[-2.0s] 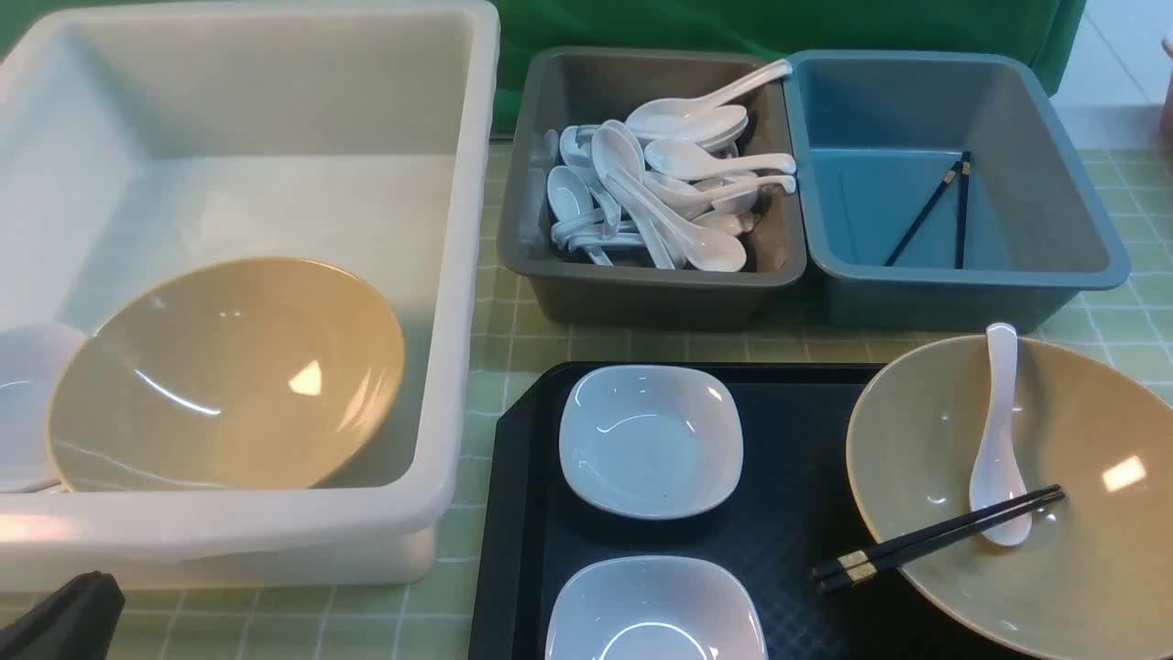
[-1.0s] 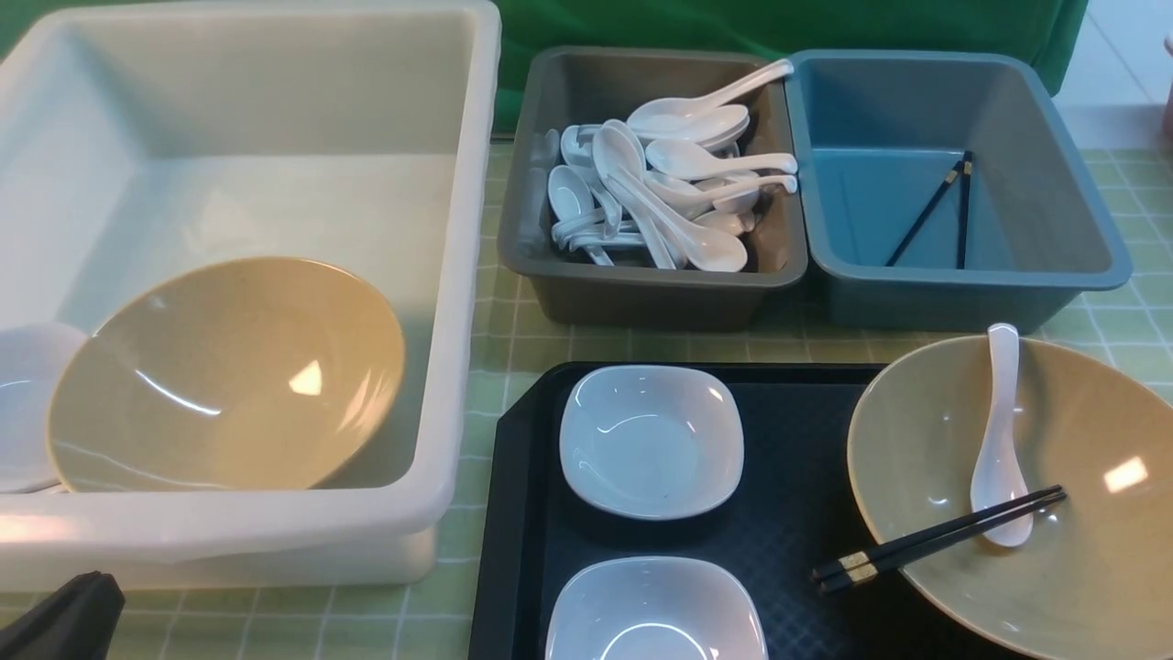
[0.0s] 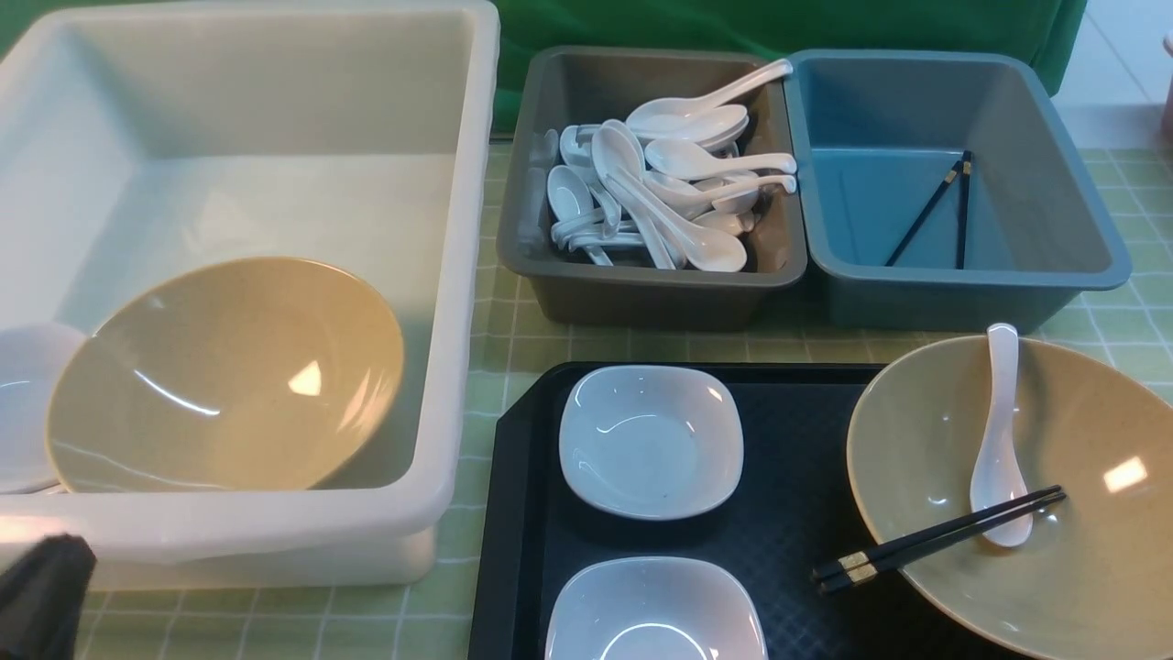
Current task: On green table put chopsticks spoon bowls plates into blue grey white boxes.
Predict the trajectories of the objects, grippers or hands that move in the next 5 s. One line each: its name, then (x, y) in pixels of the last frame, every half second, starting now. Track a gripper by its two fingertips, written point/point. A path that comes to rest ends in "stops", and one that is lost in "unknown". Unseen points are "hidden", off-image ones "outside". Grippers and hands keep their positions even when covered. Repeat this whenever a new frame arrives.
black chopstick: (937, 532) (937, 532) (937, 532) (937, 532) (937, 532) (937, 532) (937, 532) (949, 530) (949, 530) (941, 437) (918, 254)
black chopstick: (942, 541) (942, 541) (942, 541) (942, 541) (942, 541) (942, 541) (942, 541) (957, 539) (958, 539) (945, 446) (914, 259)
robot's left gripper: (77, 567)/(77, 567) (33, 506)/(33, 506) outside (55, 203)/(55, 203) (321, 344)/(321, 344) (436, 480)/(436, 480) (436, 474)/(436, 474) (436, 474)/(436, 474) (436, 474)/(436, 474) (435, 463)/(435, 463) (435, 462)/(435, 462)
robot's right gripper: outside outside outside outside (1063, 448)/(1077, 415) (977, 508)/(968, 452) (947, 546)/(930, 493) (938, 525)/(932, 504) (941, 529)/(935, 509) (926, 440)/(923, 420) (886, 237)/(896, 221)

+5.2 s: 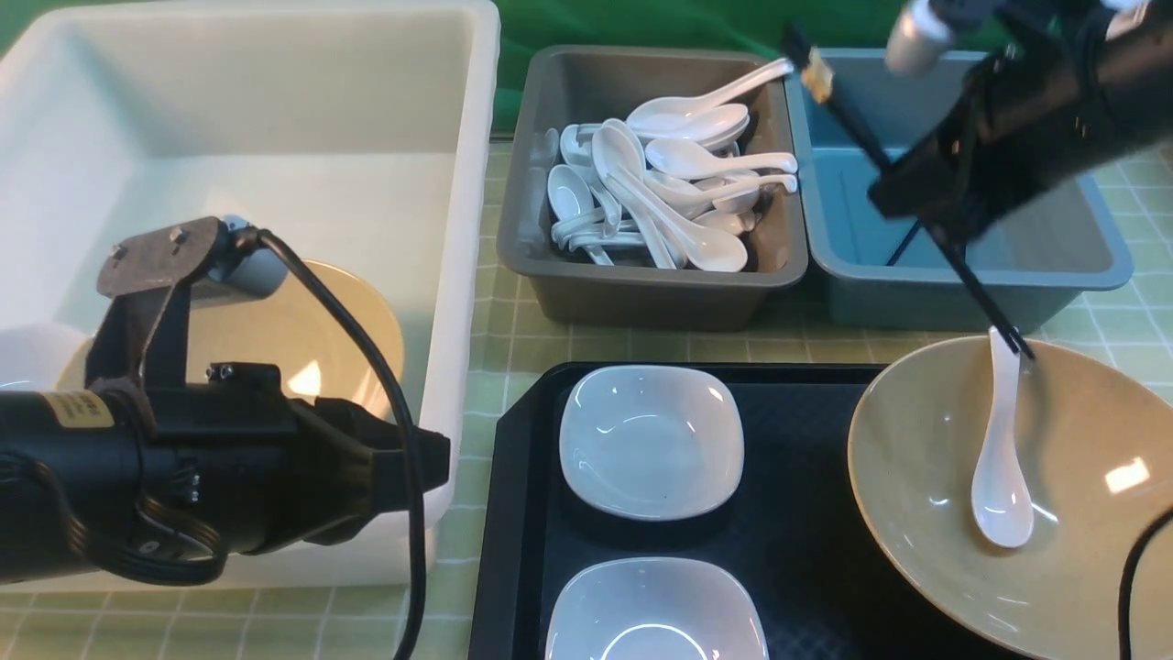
black chopstick: (911, 193) (940, 104) (933, 142) (916, 215) stops
black chopstick: (904, 196) (935, 107) (907, 142) (857, 211) stops
white soup spoon: (1001, 444) (1001, 444) (1001, 444) (1001, 444) (1001, 444) (1001, 444) (995, 440) (990, 435) (986, 388) (887, 237) (711, 140)
robot's left gripper: (436, 463)/(436, 463) (438, 473)/(438, 473) (438, 483)/(438, 483) (439, 487)/(439, 487) (416, 380)/(416, 380) (316, 304)/(316, 304) (298, 357)/(298, 357) (298, 359)/(298, 359) (298, 361)/(298, 361) (261, 249)/(261, 249) (243, 230)/(243, 230)
robot's right gripper: (887, 171)/(899, 158) outside (923, 124)/(938, 128) (971, 83)/(1008, 93) (1005, 203)/(1049, 197) (1003, 387)/(1048, 380) (996, 400)/(1030, 396) (1007, 397)/(1013, 397) (1013, 378)/(1019, 377) (929, 166)/(935, 165) (711, 86)/(716, 85)

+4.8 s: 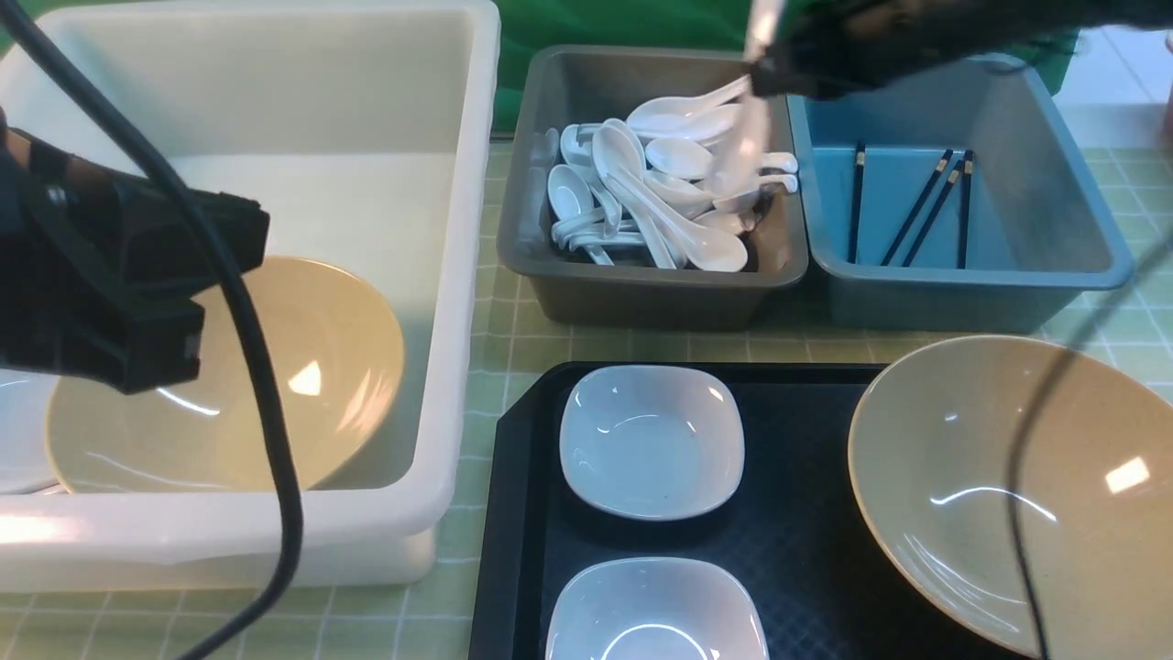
white soup spoon: (746, 106) (660, 191) (647, 227) (647, 227) (647, 227) (647, 227) (647, 227) hidden (647, 227) stops
large tan bowl: (1041, 500) (1041, 500) (1041, 500) (1041, 500) (1041, 500) (1045, 502) (968, 400) (505, 140) (199, 279) (218, 354) (226, 363)
robot's left gripper: (243, 224)/(243, 224) (243, 259)/(243, 259) (403, 303)/(403, 303) (682, 400)/(694, 402) (825, 404)/(888, 405) (888, 466)/(909, 469) (814, 330)/(816, 331) (304, 79)/(306, 78) (53, 309)/(56, 308) (71, 375)/(74, 374) (47, 383)/(87, 362)
robot's right gripper: (765, 60)/(770, 59) (694, 122)/(715, 120) (836, 40)/(864, 28) (1091, 306)/(1123, 273) outside outside outside (1007, 188)/(1009, 184) (761, 260)/(763, 255) stops

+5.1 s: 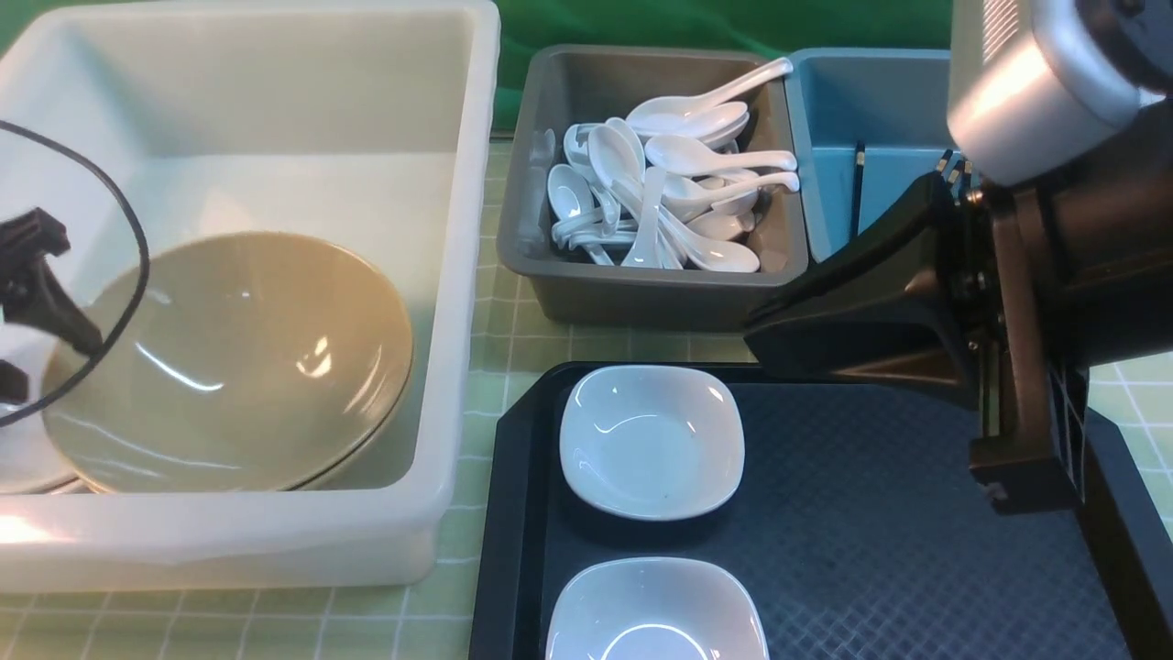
large tan bowl: (227, 365) (229, 365) (229, 365) (229, 365) (229, 365) (229, 365) (198, 346) (142, 328) (157, 366) stops
small white dish: (651, 442) (651, 442) (651, 442) (651, 442) (657, 446) (669, 453) (662, 397) (566, 212) (431, 126) (335, 92) hidden
large white plastic bin: (211, 284) (211, 284) (211, 284) (211, 284) (211, 284) (211, 284) (187, 270) (140, 255) (150, 280) stops
large tan bowl: (231, 387) (231, 387) (231, 387) (231, 387) (231, 387) (231, 387) (201, 368) (144, 351) (159, 388) stops
robot's left gripper: (34, 380)/(91, 351) (84, 222)/(186, 193) (597, 369)/(682, 377) (584, 410)/(664, 430) (557, 414)/(633, 437) (608, 463)/(637, 471) (611, 392)/(613, 392) (448, 142)/(450, 142) (411, 159)/(413, 158) (18, 136)/(21, 135) outside
robot's right gripper: (763, 264)/(767, 255) (837, 342)/(845, 330) (889, 372)/(900, 357) (958, 342)/(973, 321) (958, 347)/(974, 323) (957, 348)/(975, 322) (957, 351)/(976, 322) (931, 275)/(951, 241) (923, 221)/(945, 187) (891, 222)/(912, 190) (845, 241)/(864, 206)

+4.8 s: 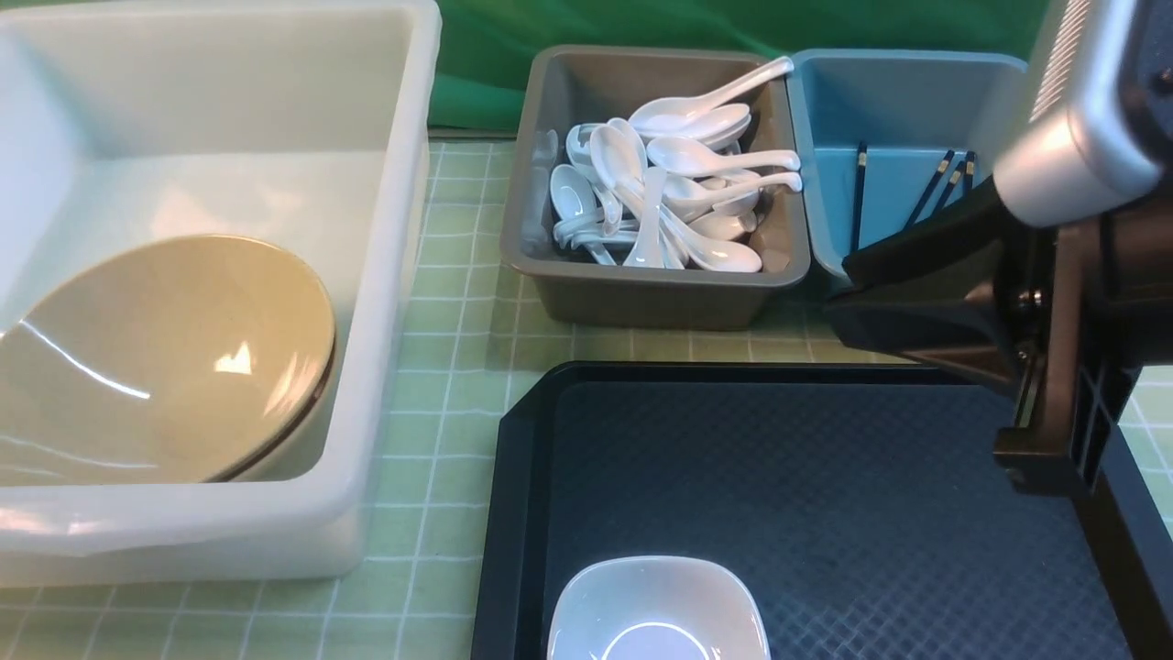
small white dish: (656, 642) (656, 642) (656, 642) (656, 642) (656, 642) (665, 651) (588, 455) hidden hidden hidden hidden
robot's left gripper: outside outside outside (277, 197)/(361, 200) (617, 515)/(651, 585) (632, 598)/(652, 633) (562, 436)/(564, 437) outside outside outside outside
robot's right gripper: (845, 245)/(864, 211) (844, 240)/(864, 205) (851, 255)/(872, 218) (983, 332)/(1001, 282) (1006, 423)/(1020, 368) (1012, 441)/(1023, 385) (992, 379)/(1008, 325) (863, 346)/(880, 299) (843, 367)/(858, 320) (843, 366)/(857, 317) (840, 353)/(855, 303)

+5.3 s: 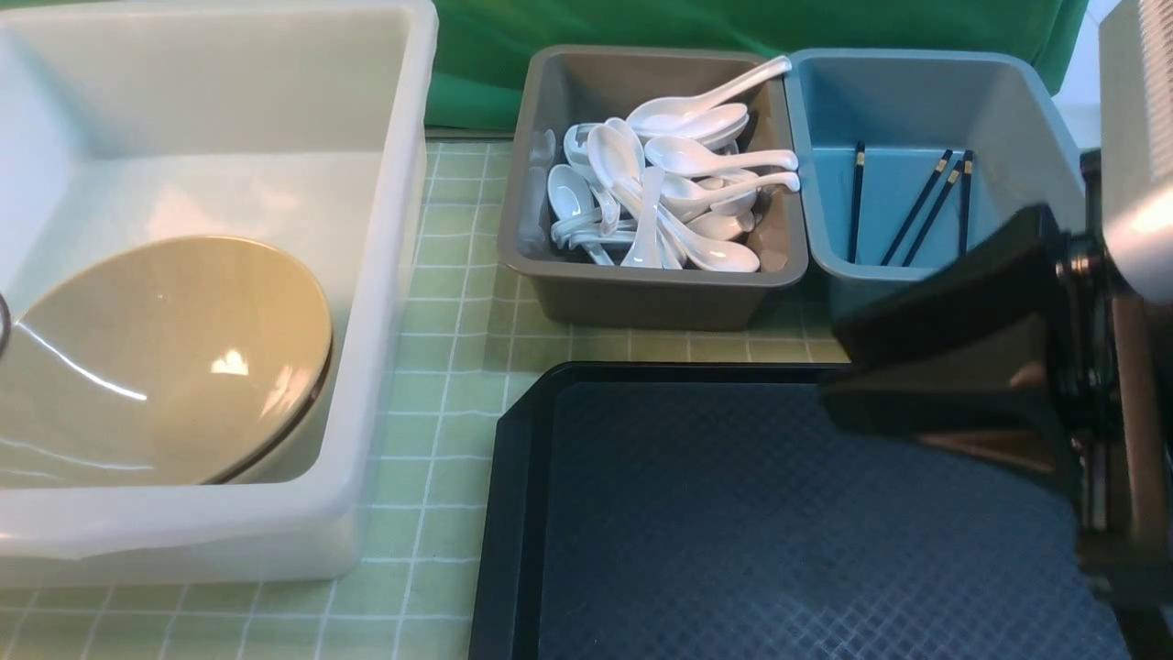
robot's left gripper: outside (15, 167)/(126, 140) (392, 218)/(392, 218) (240, 551)/(240, 551) outside (94, 473)/(94, 473) (138, 597)/(138, 597) (83, 597)/(83, 597) (57, 596)/(57, 596) stops
robot's right gripper: (838, 313)/(856, 265) (945, 200)/(979, 168) outside outside outside outside outside outside outside outside outside

